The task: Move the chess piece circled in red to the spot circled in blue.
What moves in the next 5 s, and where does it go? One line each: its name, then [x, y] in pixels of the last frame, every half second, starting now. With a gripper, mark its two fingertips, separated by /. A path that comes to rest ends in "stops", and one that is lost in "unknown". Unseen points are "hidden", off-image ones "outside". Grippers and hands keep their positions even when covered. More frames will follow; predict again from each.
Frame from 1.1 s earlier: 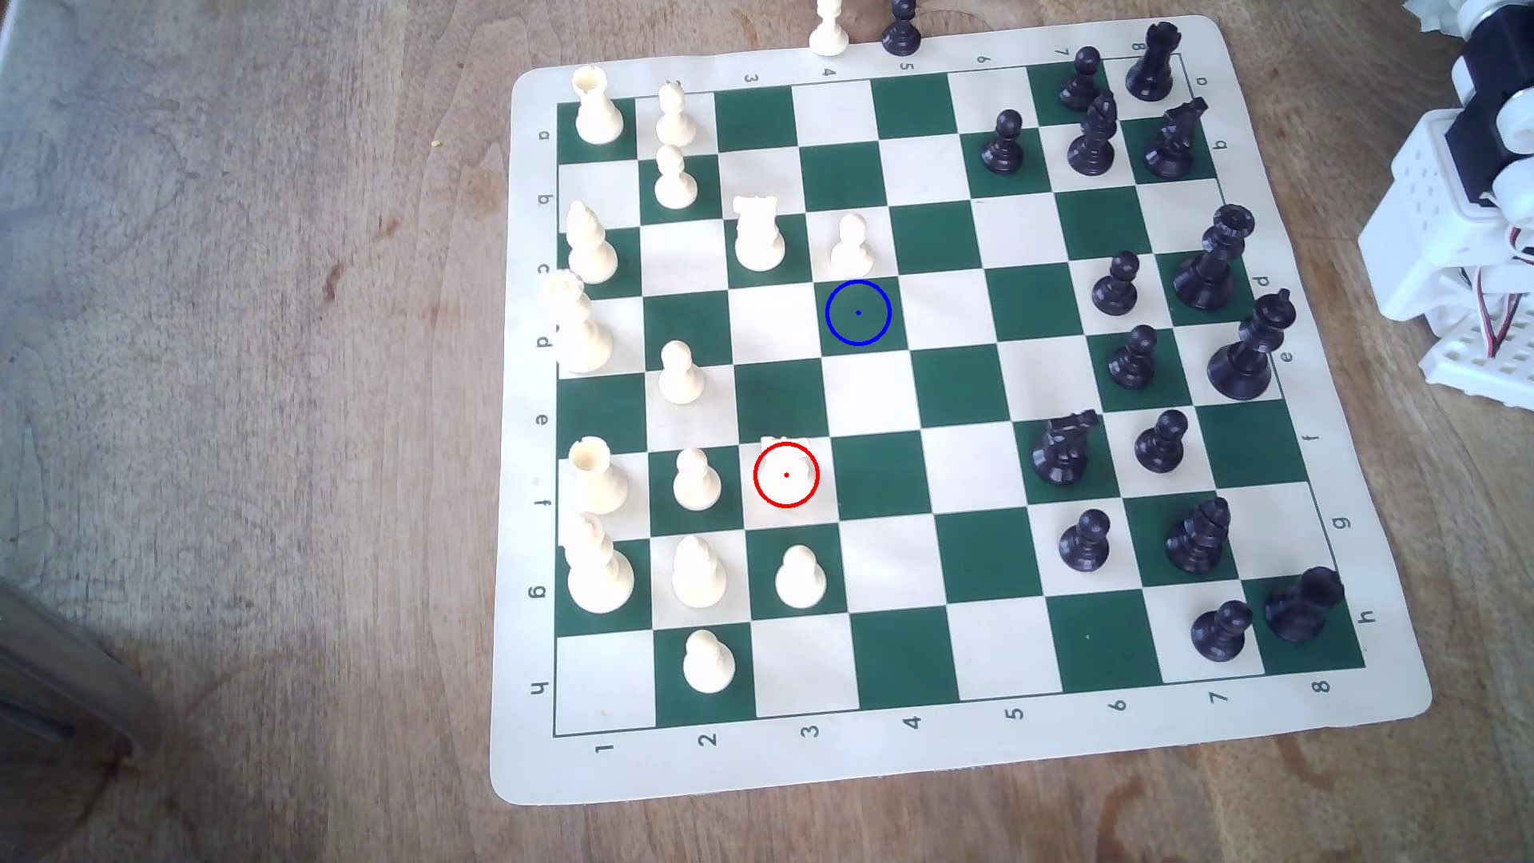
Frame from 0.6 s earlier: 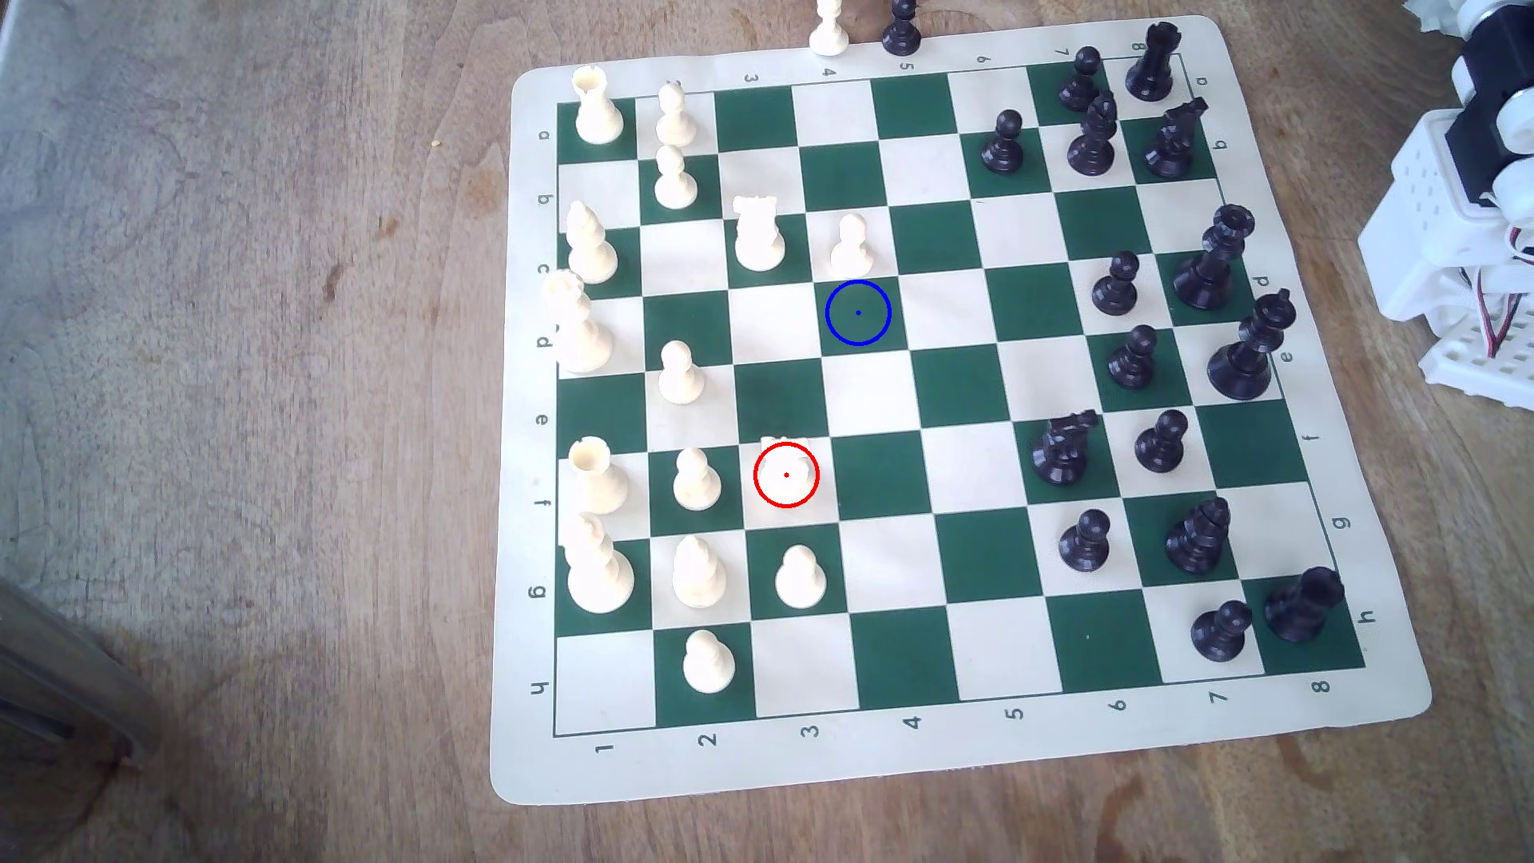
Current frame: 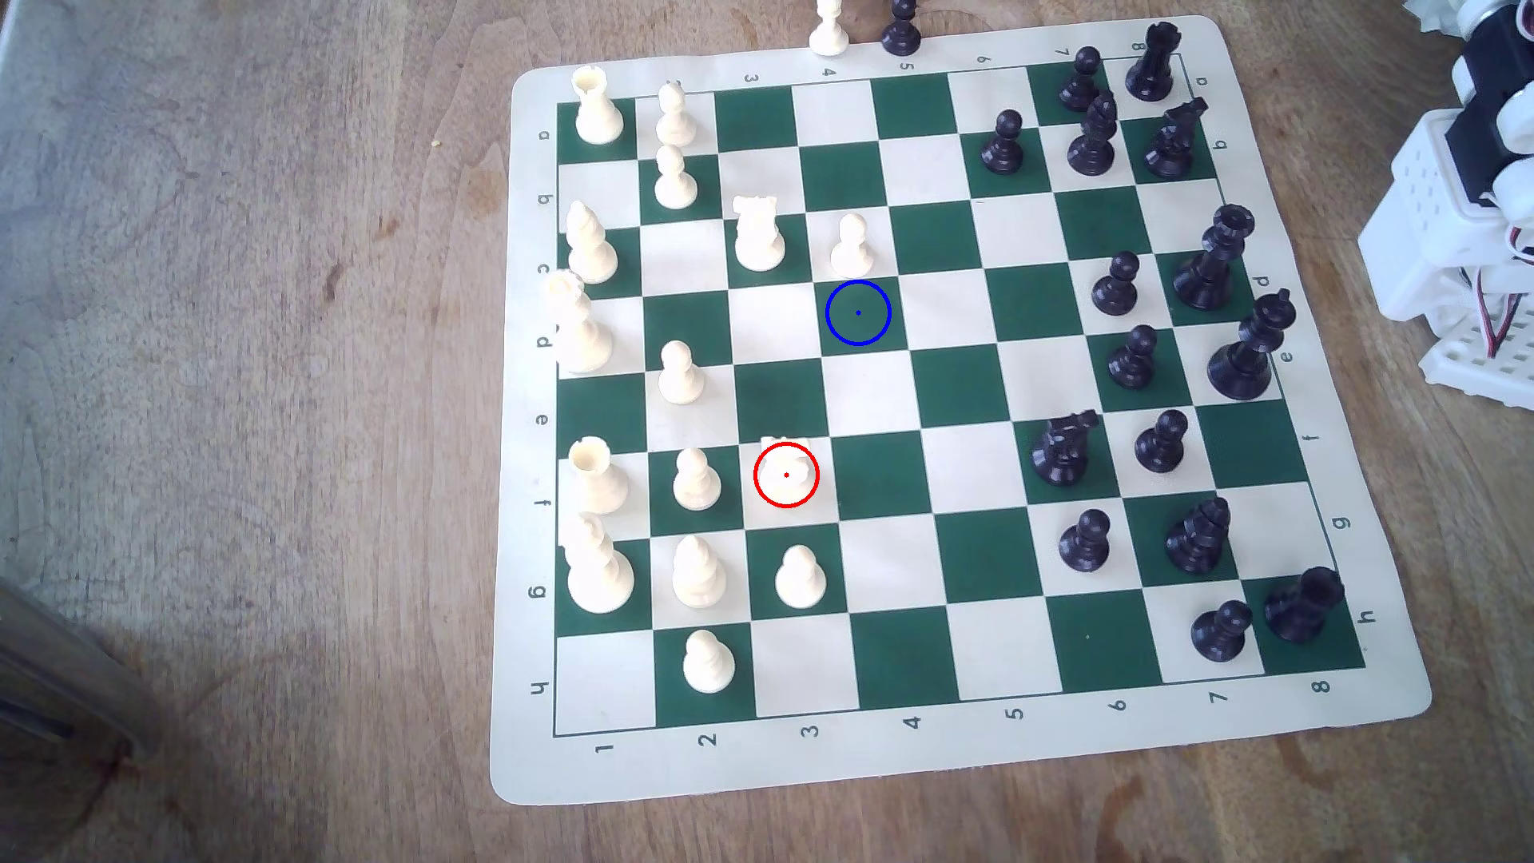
white knight: [784, 470] [784, 470] [784, 470] [784, 470] [784, 469] [783, 468] [782, 466] [788, 435] [806, 359] [823, 284] [847, 268]
white gripper with orange tips: outside [1028, 38]/[1038, 74] [966, 272]/[986, 358] [860, 400]/[872, 470] [807, 429]/[816, 487] [789, 428]/[798, 476] [771, 427]/[780, 465] [766, 397]/[775, 427] [780, 322]/[787, 351] [795, 247]/[800, 274] [821, 233]/[828, 261]

